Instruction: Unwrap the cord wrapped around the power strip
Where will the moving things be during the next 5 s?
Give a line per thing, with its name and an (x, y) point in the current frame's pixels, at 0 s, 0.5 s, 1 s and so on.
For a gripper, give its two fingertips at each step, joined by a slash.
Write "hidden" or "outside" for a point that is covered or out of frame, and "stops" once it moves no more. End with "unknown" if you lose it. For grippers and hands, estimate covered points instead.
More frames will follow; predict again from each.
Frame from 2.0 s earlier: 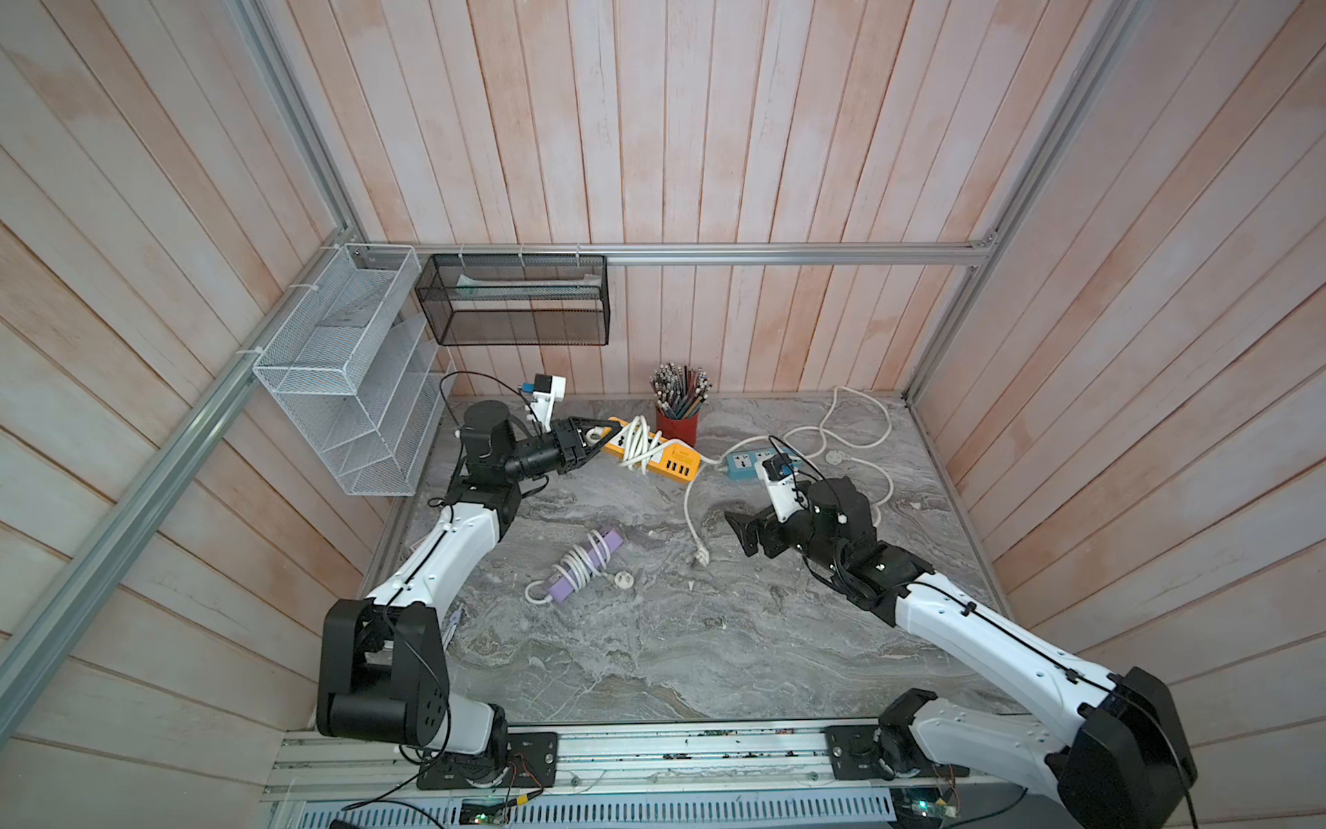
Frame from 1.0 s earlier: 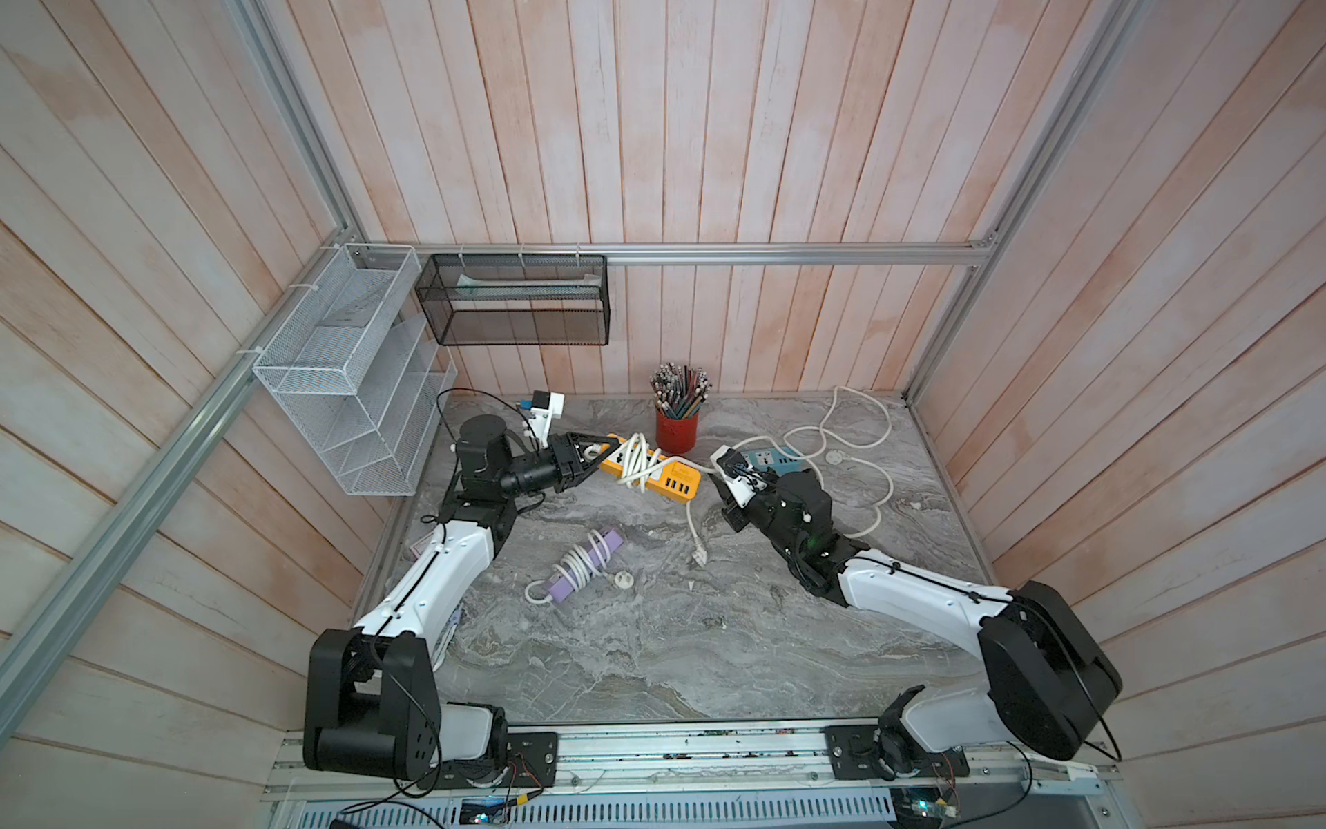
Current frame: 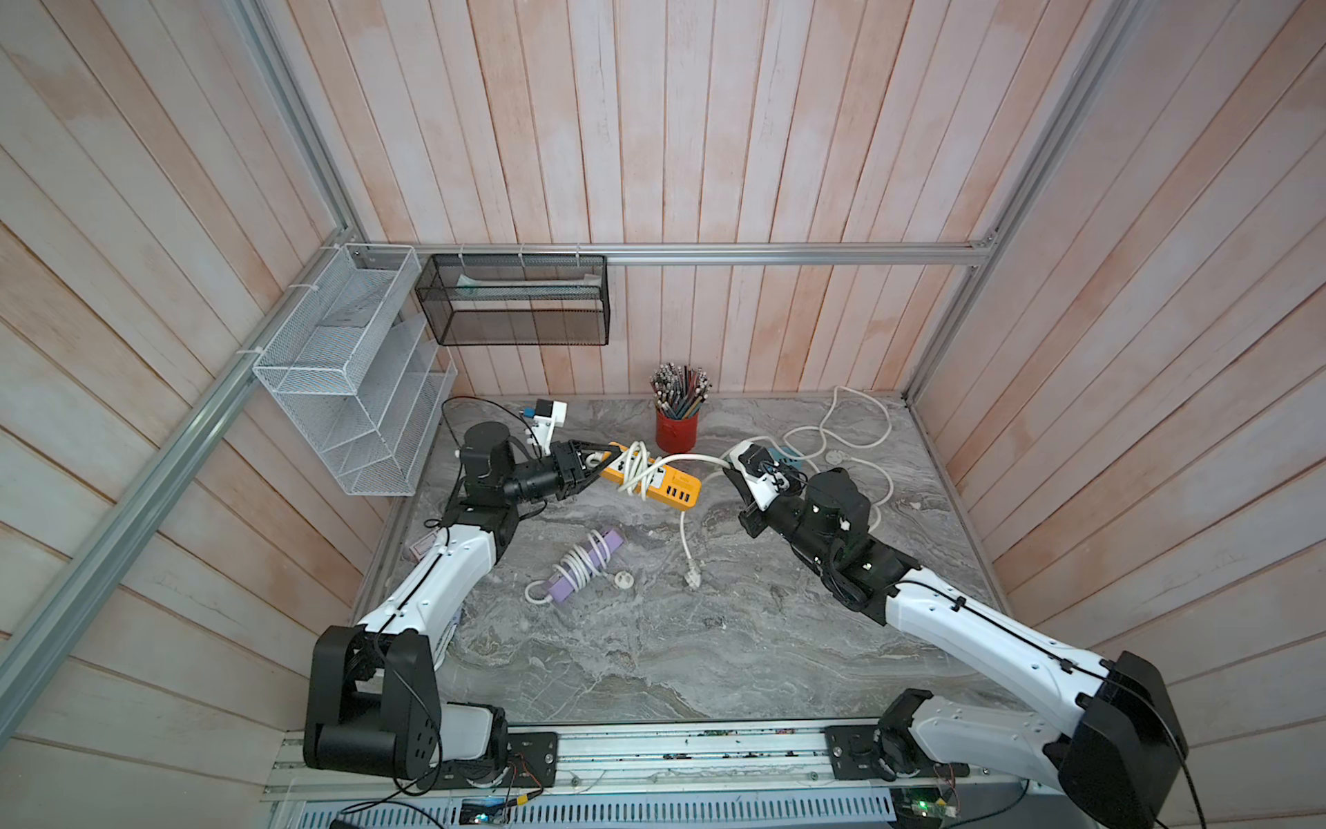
orange power strip: (649, 477) (649, 470) (651, 456) (649, 446) (651, 450) (654, 478) (653, 455) (645, 394) (657, 438) (660, 470) (649, 452)
white cord of the orange strip: (665, 487) (659, 495) (655, 506) (654, 506) (663, 492) (679, 462) (685, 469) (682, 458) (700, 479) (709, 450) (709, 448)
robot's left gripper: (615, 459)/(619, 452) (614, 454)/(619, 448) (614, 443)/(618, 435) (612, 432)/(615, 425) (611, 431)/(614, 426) (617, 465)/(621, 459) (619, 451)/(624, 444) (605, 382)/(608, 376) (616, 422)/(618, 416) (630, 489)/(634, 482) (604, 450)/(611, 444)
robot's right gripper: (725, 469)/(727, 467) (708, 498)/(710, 495) (703, 529)/(705, 527) (700, 537)/(701, 535) (716, 496)/(718, 496) (750, 406)/(752, 405) (756, 429)/(758, 428) (759, 488)/(760, 487) (777, 496)/(779, 497) (790, 409)/(792, 409) (824, 394)/(826, 393)

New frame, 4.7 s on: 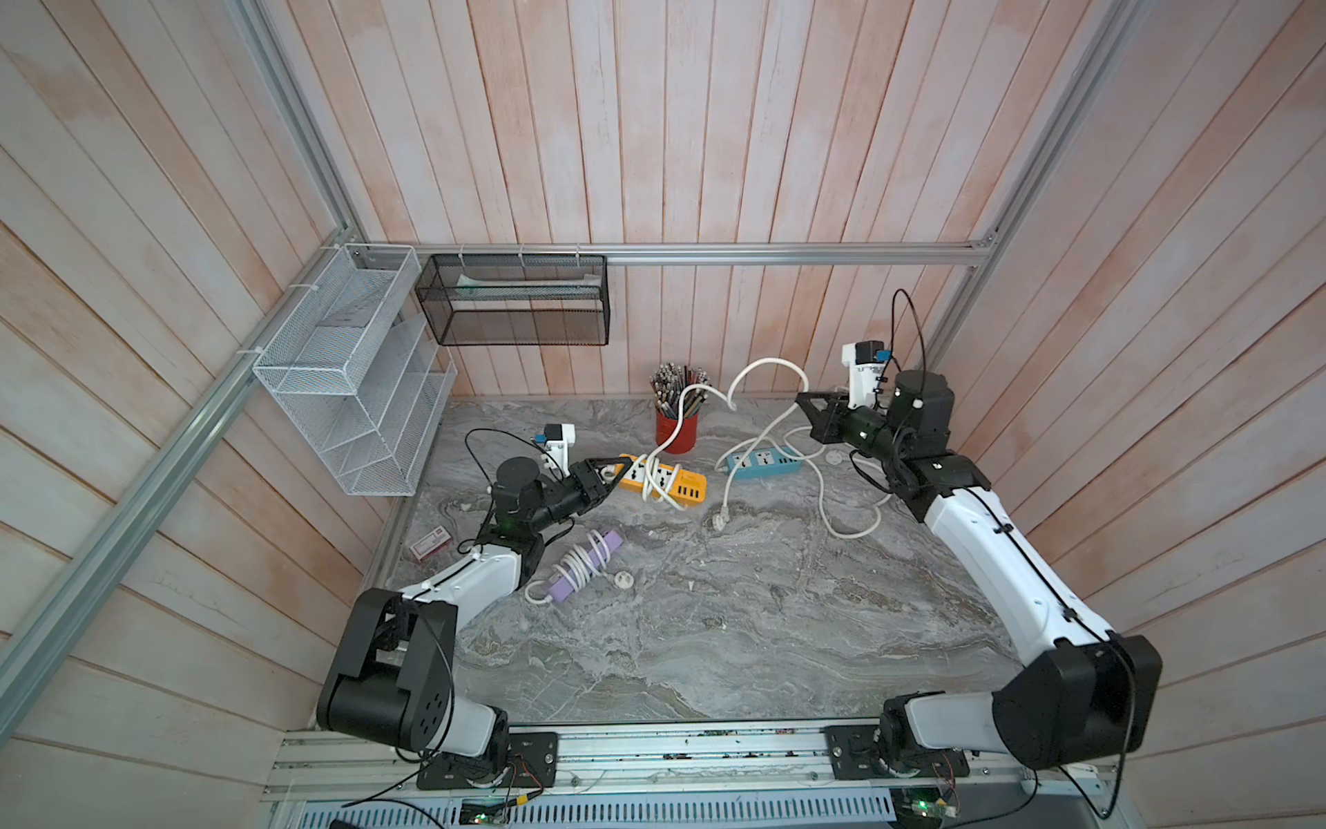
orange power strip: (661, 481) (642, 433) (635, 414) (638, 413) (640, 412) (644, 412) (645, 421) stops
white cord of the orange strip: (713, 435) (707, 456) (705, 480) (707, 505) (709, 531) (709, 531) (710, 530) (712, 529) (713, 535) (715, 536) (719, 514)
robot's left gripper: (625, 468)/(630, 462) (599, 422)/(606, 416) (600, 419)/(602, 411) (598, 416)/(598, 408) (599, 410)/(598, 402) (602, 409)/(601, 402) (605, 413)/(603, 406) (606, 430)/(604, 422) (602, 429)/(600, 421) (599, 419)/(597, 411) (600, 432)/(598, 423)
robot's right gripper: (799, 397)/(801, 397) (828, 428)/(830, 428) (784, 501)/(812, 507) (746, 460)/(785, 451) (690, 498)/(720, 473) (671, 463)/(704, 435) (674, 448)/(688, 437) (685, 431)/(687, 429) (707, 435)/(709, 433) (703, 489)/(705, 488) (721, 404)/(723, 404)

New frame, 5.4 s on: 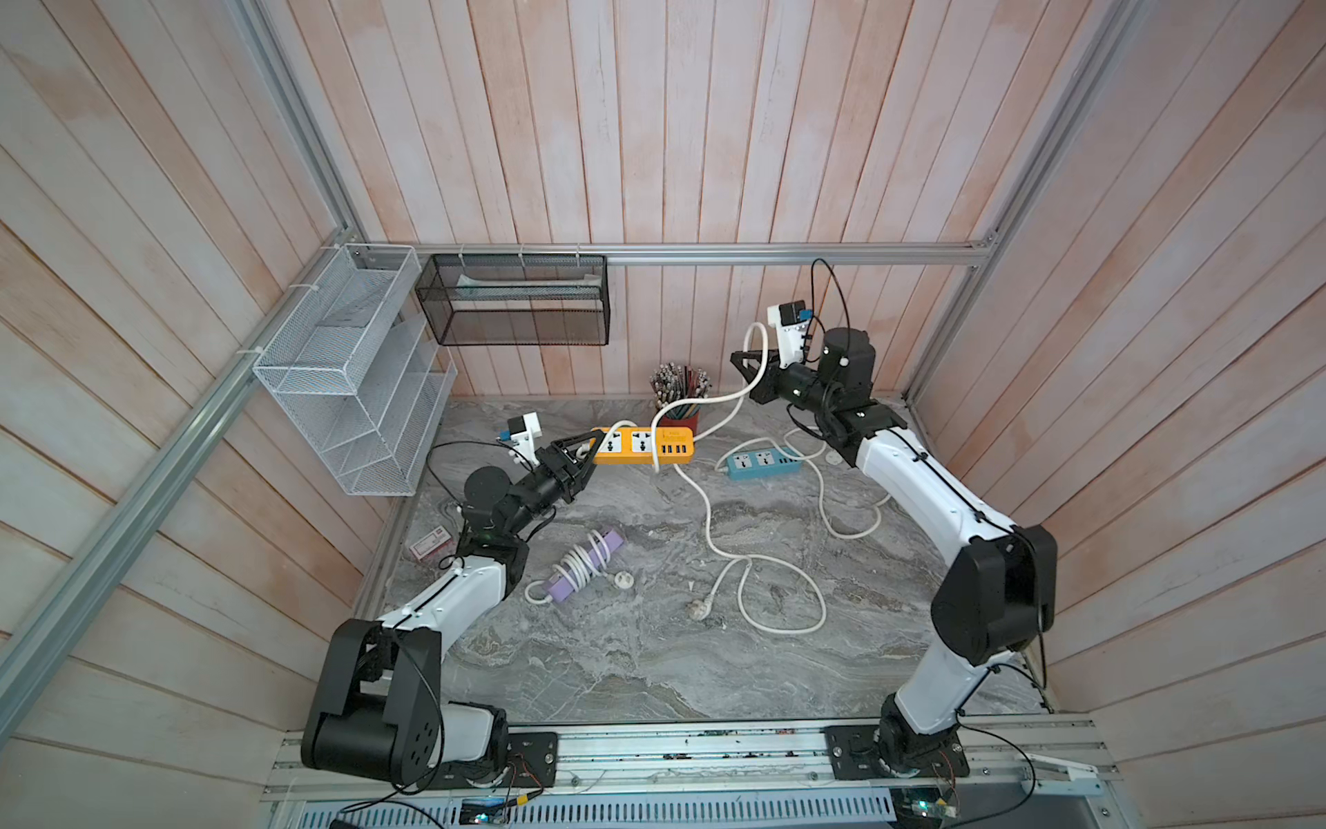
orange power strip: (642, 444) (638, 418) (635, 407) (634, 421) (636, 419) (640, 425) (644, 427) (644, 427) (649, 441) (650, 443) (643, 421)
white cord of the orange strip: (721, 487) (727, 523) (733, 545) (736, 545) (736, 545) (736, 545) (734, 547) (733, 547) (738, 544) (740, 546) (735, 558)
robot's left gripper: (603, 443)/(602, 434) (599, 420)/(599, 411) (596, 405)/(595, 398) (593, 422)/(592, 413) (595, 418)/(594, 409) (597, 421)/(596, 412) (604, 424)/(603, 414) (601, 422)/(599, 412) (615, 442)/(614, 432) (606, 441)/(608, 432) (594, 410)/(595, 403)
robot's right gripper: (732, 357)/(734, 356) (733, 452)/(734, 451) (753, 461)/(755, 461) (750, 459)/(788, 457) (711, 482)/(748, 444) (681, 468)/(715, 425) (668, 448)/(682, 428) (679, 442)/(681, 439) (718, 398)/(721, 396) (707, 421)/(709, 417) (662, 538)/(665, 531)

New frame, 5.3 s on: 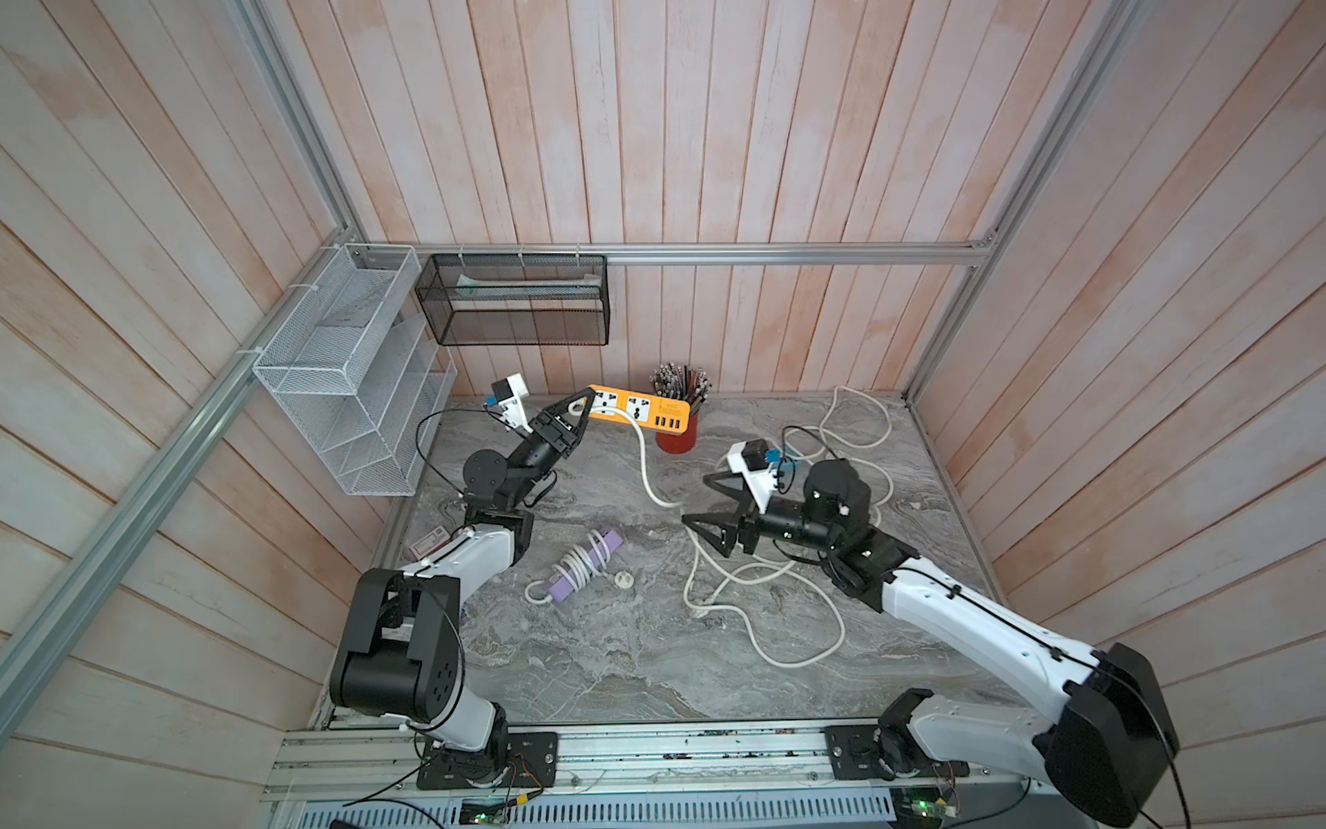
orange power strip: (638, 408) (644, 410) (653, 419) (655, 421) (674, 428) (718, 460) (753, 499) (770, 501) stops
white cord of the orange strip: (731, 566) (733, 564) (736, 566) (736, 566) (738, 568) (752, 580) (767, 593) stops
robot's left gripper: (592, 396)/(592, 392) (603, 396)/(602, 393) (607, 403)/(606, 400) (612, 404)/(610, 401) (610, 408)/(607, 401) (585, 403)/(589, 395) (582, 414)/(589, 404) (580, 415)/(587, 405) (580, 416)/(588, 406) (573, 419)/(590, 412) (565, 422)/(589, 417)
robot's right gripper: (683, 518)/(703, 482) (723, 442)/(739, 430) (705, 416)/(708, 408) (690, 421)/(693, 417) (696, 425)/(698, 424) (747, 457)/(751, 460) (779, 504)/(784, 511) (798, 486)/(807, 496) (811, 472)/(843, 490) (763, 507)/(764, 507) (730, 628)/(731, 627)

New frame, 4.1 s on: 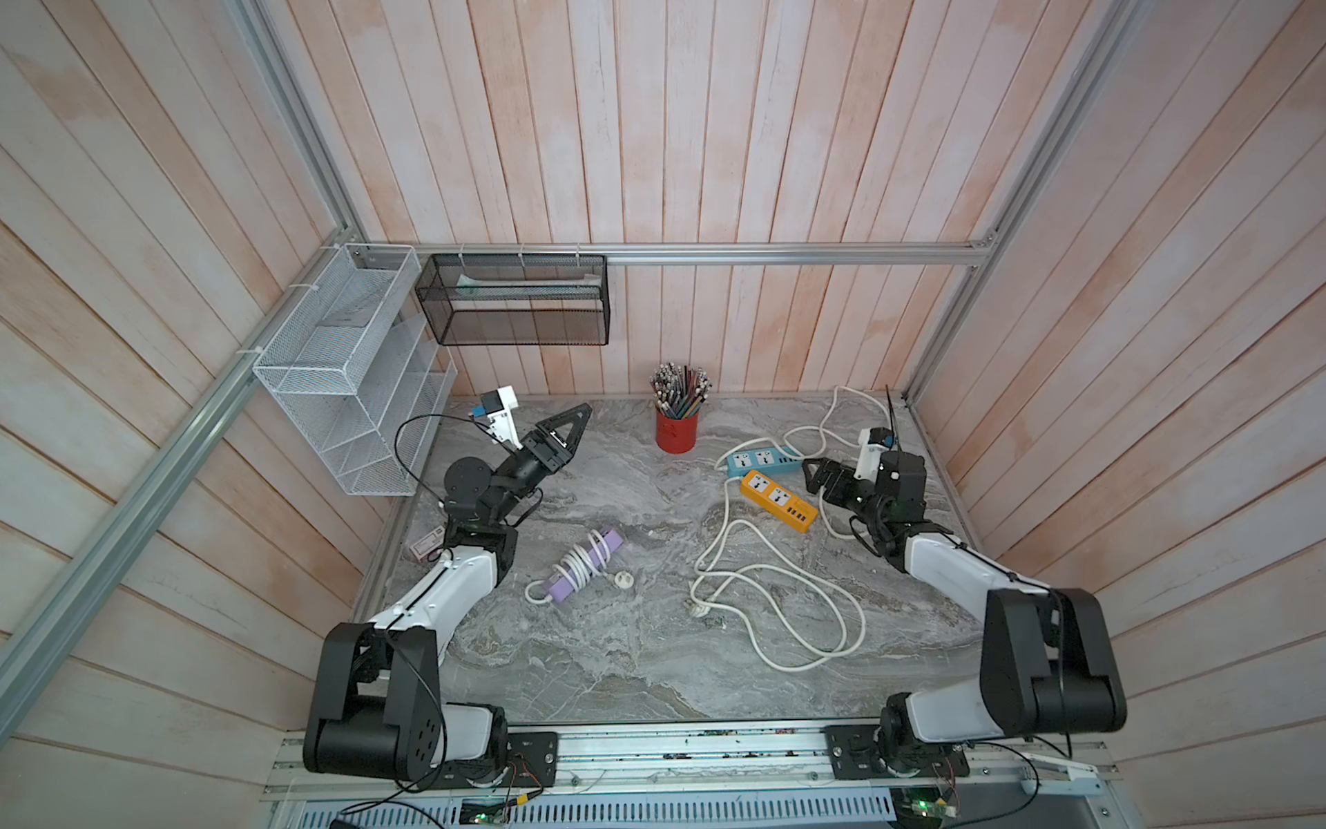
orange power strip: (779, 499) (779, 499) (779, 499) (782, 494) (778, 478) (777, 475) (777, 475) (777, 475) hidden (777, 473) (777, 473)
white cord of the orange strip: (769, 591) (769, 591) (769, 591) (777, 567) (786, 540) stops
robot's left gripper: (579, 417)/(588, 408) (572, 421)/(589, 414) (564, 422)/(587, 417) (557, 423)/(582, 418) (552, 433)/(579, 426) (515, 476)/(553, 455) (505, 491)/(543, 465) (499, 502)/(533, 468) (478, 501)/(518, 468) stops
robot's right gripper: (805, 463)/(842, 477) (741, 544)/(742, 543) (733, 633)/(734, 633) (761, 579)/(761, 579) (786, 531)/(786, 532) (711, 537)/(740, 538) (649, 514)/(684, 505) (690, 463)/(736, 459) (652, 473)/(686, 470) (617, 513)/(646, 522) (597, 523)/(624, 536)

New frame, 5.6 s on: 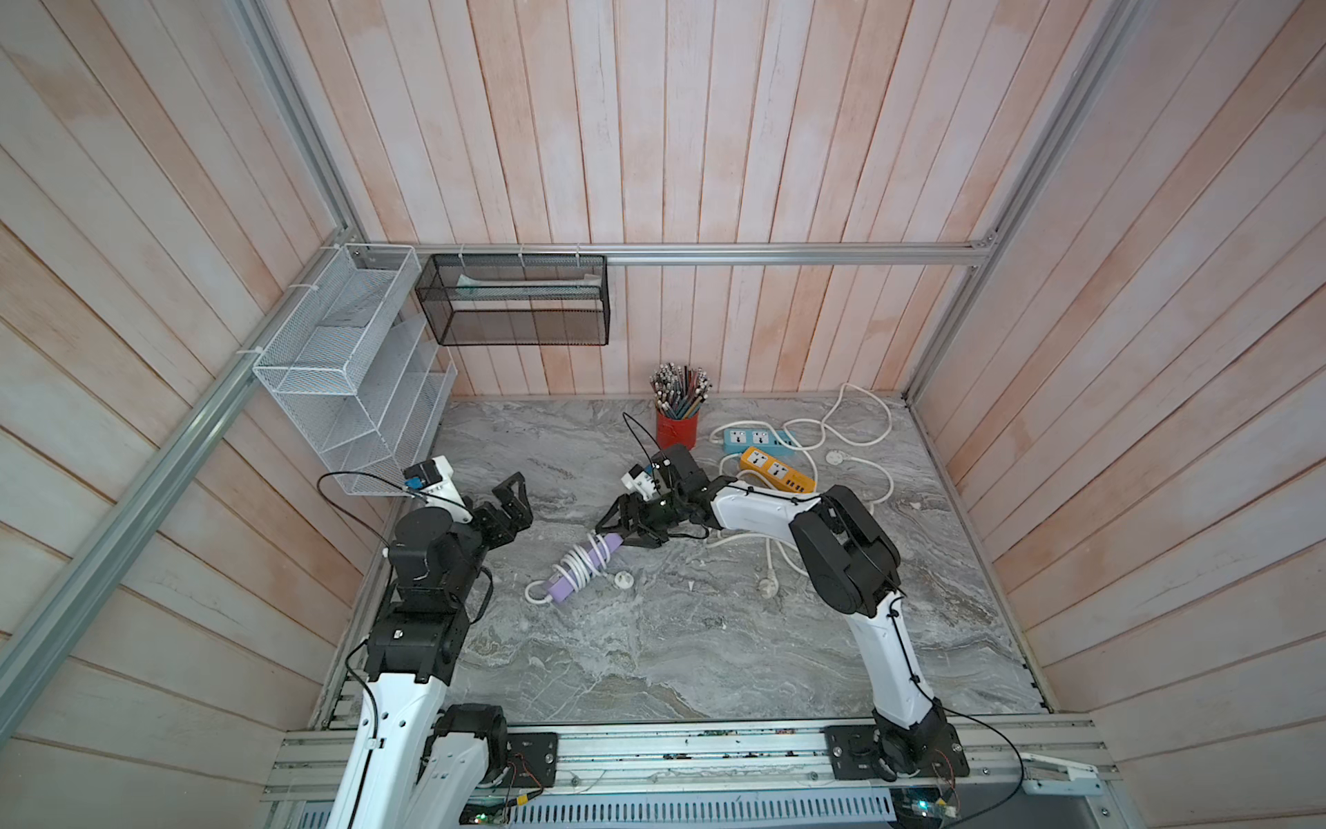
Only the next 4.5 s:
purple power strip with wrapped cord: (582, 566) (580, 567) (583, 563) (595, 551) (607, 522) (634, 479) (664, 443) stops
robot's left gripper: (472, 498)/(521, 478) (471, 497)/(520, 477) (469, 496)/(519, 475) (479, 494)/(527, 475) (499, 491)/(542, 475) (514, 487)/(553, 473) (564, 473)/(584, 460) (603, 467)/(614, 459) (612, 468)/(624, 460) (628, 462)/(635, 456)
robot's right gripper: (595, 531)/(616, 543) (594, 531)/(609, 543) (596, 532)/(604, 539) (618, 526)/(624, 533) (638, 498)/(641, 507) (673, 460)/(672, 468) (707, 431)/(706, 437) stops

